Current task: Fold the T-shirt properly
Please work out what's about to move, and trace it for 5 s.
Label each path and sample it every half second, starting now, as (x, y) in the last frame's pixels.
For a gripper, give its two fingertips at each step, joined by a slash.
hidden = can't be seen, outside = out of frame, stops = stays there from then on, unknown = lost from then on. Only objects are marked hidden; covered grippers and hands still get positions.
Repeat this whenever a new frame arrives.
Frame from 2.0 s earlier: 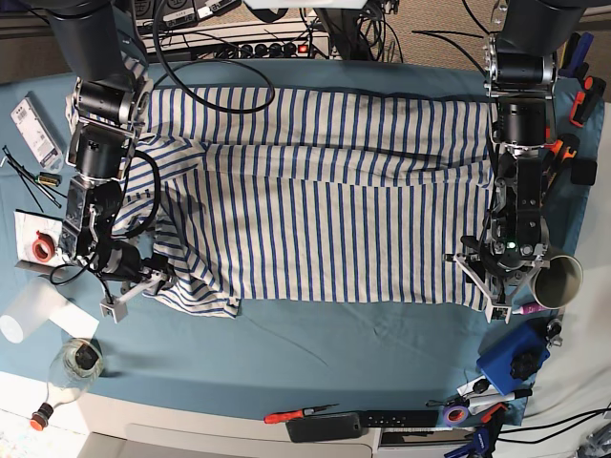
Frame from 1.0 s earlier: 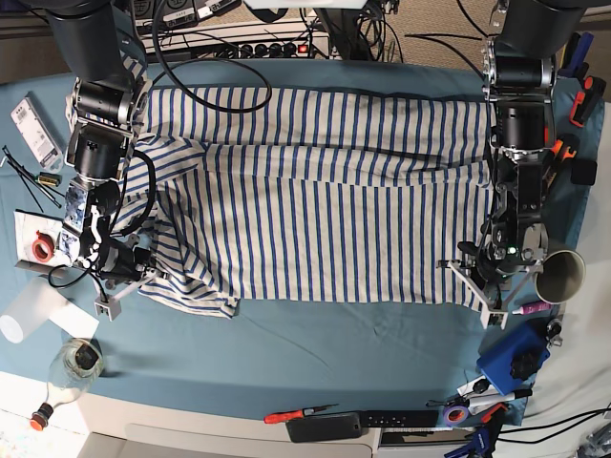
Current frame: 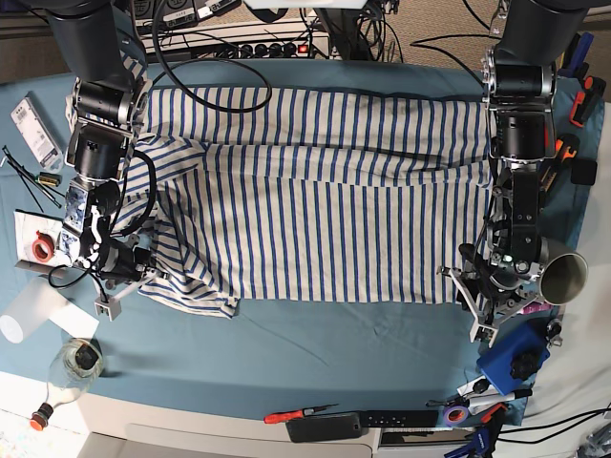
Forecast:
blue and white striped T-shirt: (299, 197) (299, 197) (299, 197) (299, 197) (299, 197) (298, 196) (297, 196) (296, 198) (294, 196) (293, 190) (292, 182)
robot's left gripper: (484, 316)/(467, 311) (484, 315)/(465, 308) (486, 301)/(466, 295) (492, 313)/(473, 307) (493, 304)/(473, 299) (482, 297)/(481, 297) (492, 300)/(490, 300) (487, 322)/(485, 321) (489, 295)/(487, 295) (499, 270)/(498, 270) (505, 259)/(503, 258)
robot's right gripper: (154, 265)/(153, 265) (154, 265)/(153, 264) (155, 264)/(154, 263) (156, 264)/(155, 263) (156, 263)/(155, 263) (154, 265)/(153, 264) (131, 283)/(130, 283) (118, 299)/(117, 298) (86, 292)/(85, 291) (75, 285)/(74, 285) (77, 263)/(76, 262)

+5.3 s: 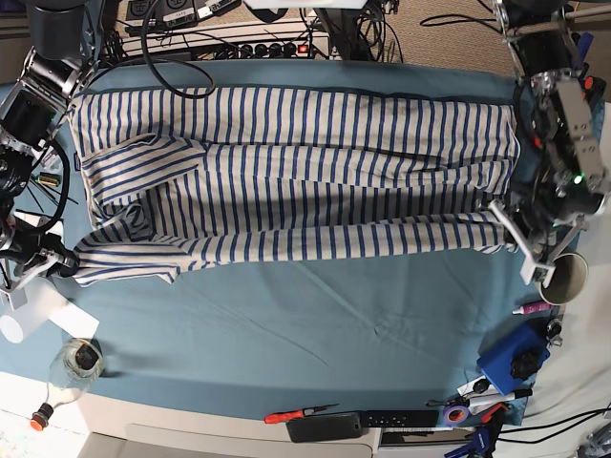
blue and white striped T-shirt: (291, 178) (292, 168) (291, 159) (291, 154) stops
robot's left gripper: (512, 241)/(510, 241) (515, 209)/(513, 209) (514, 188)/(512, 188) (512, 173)/(510, 173) (514, 159)/(512, 158) (513, 148)/(510, 147) (525, 146)/(507, 141) (554, 155)/(523, 148) (535, 169)/(507, 165) (534, 169)/(505, 166) (529, 178)/(501, 173)
robot's right gripper: (78, 260)/(77, 260) (75, 229)/(74, 229) (69, 194)/(68, 194) (60, 150)/(59, 150) (60, 132)/(59, 132) (59, 123)/(58, 123) (59, 135)/(51, 135) (29, 148)/(20, 147) (31, 152)/(19, 150) stops

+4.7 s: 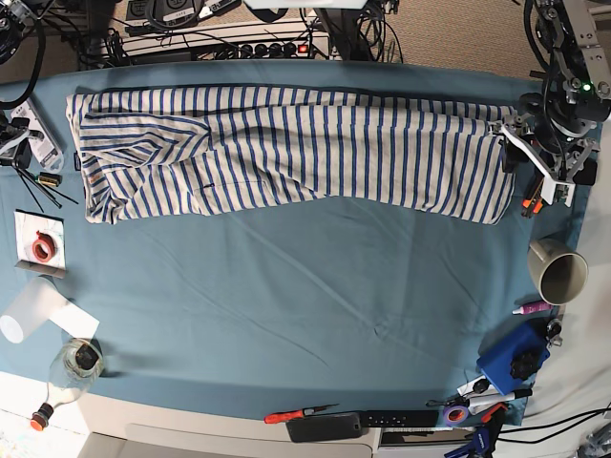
blue and white striped T-shirt: (294, 153) (294, 153) (294, 153) (294, 153) (294, 153) (294, 153) (293, 153) (281, 152) (255, 151) (236, 152) (230, 153)
robot's left gripper: (535, 177)/(507, 174) (527, 182)/(499, 175) (526, 198)/(497, 192) (515, 200)/(487, 191) (510, 193)/(481, 186) (517, 184)/(488, 179) (492, 174)/(483, 173) (503, 190)/(498, 189) (420, 178)/(415, 175) (322, 168)/(318, 163) (284, 179)/(280, 175)
robot's right gripper: (31, 154)/(18, 152) (31, 154)/(18, 153) (37, 157)/(24, 156) (94, 168)/(79, 171) (125, 155)/(112, 160) (126, 148)/(113, 153) (126, 148)/(113, 153) (126, 151)/(113, 156) (122, 155)/(109, 160) (115, 159)/(101, 163) (114, 159)/(101, 163)

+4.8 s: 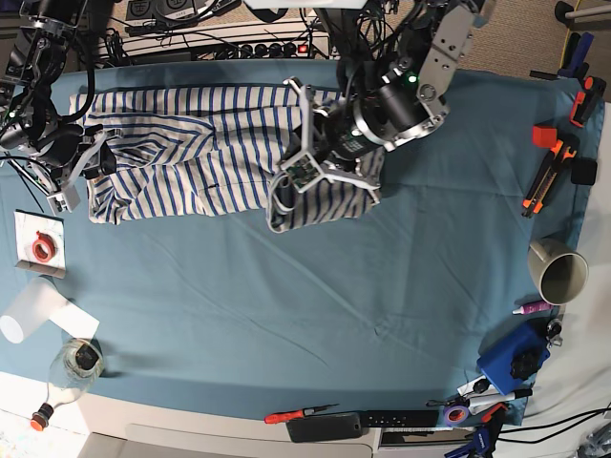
robot's left gripper: (284, 176)/(281, 171) (275, 175)/(271, 170) (258, 158)/(253, 150) (239, 166)/(226, 147) (314, 161)/(303, 152) (317, 152)/(310, 146) (317, 151)/(310, 146) (316, 152)/(309, 147) (311, 150)/(304, 145) stops
robot's right gripper: (114, 159)/(101, 163) (114, 159)/(101, 163) (113, 158)/(99, 162) (112, 159)/(99, 163) (112, 164)/(98, 168) (59, 174)/(45, 173) (86, 160)/(76, 158) (104, 145)/(95, 142) (105, 142)/(103, 141) (110, 157)/(108, 157) (112, 156)/(104, 155)

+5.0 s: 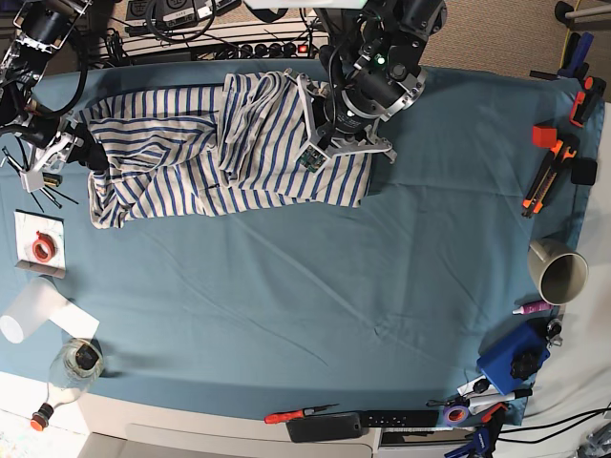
blue and white striped T-shirt: (226, 147) (225, 147) (226, 147) (231, 149) (238, 151) (244, 153) (274, 148) (294, 145) stops
robot's left gripper: (311, 148)/(306, 144) (310, 150)/(305, 146) (310, 150)/(305, 145) (310, 149)/(305, 145) (299, 136)/(297, 134) (333, 151)/(331, 151) (366, 140)/(365, 140) (418, 156)/(417, 155) (444, 165)/(443, 165) (445, 166)/(444, 166) (442, 179)/(441, 179)
robot's right gripper: (112, 156)/(104, 155) (96, 166)/(88, 165) (121, 146)/(110, 144) (128, 149)/(126, 148) (144, 175)/(142, 175) (157, 185)/(155, 187) (244, 159)/(242, 161) (312, 143)/(311, 147) (323, 128)/(322, 132) (324, 160)/(323, 170) (286, 208)/(282, 217)

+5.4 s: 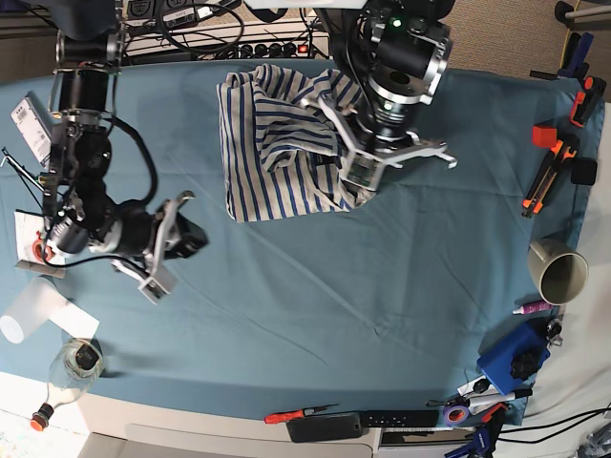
robot's left gripper: (354, 190)/(352, 190) (289, 172)/(288, 171) (305, 166)/(304, 165) (341, 149)/(340, 148) (307, 126)/(306, 125) (314, 128)/(313, 127) (331, 135)/(330, 135) (366, 165)/(364, 164) (413, 152)/(412, 152) (479, 129)/(477, 129) (492, 70)/(490, 70)
robot's right gripper: (201, 232)/(194, 238) (170, 235)/(162, 240) (170, 236)/(162, 242) (171, 241)/(163, 246) (208, 228)/(202, 235) (268, 168)/(263, 175) (279, 171)/(274, 176) (248, 236)/(242, 243) (183, 211)/(176, 216) (136, 172)/(128, 176) (128, 139)/(119, 141)

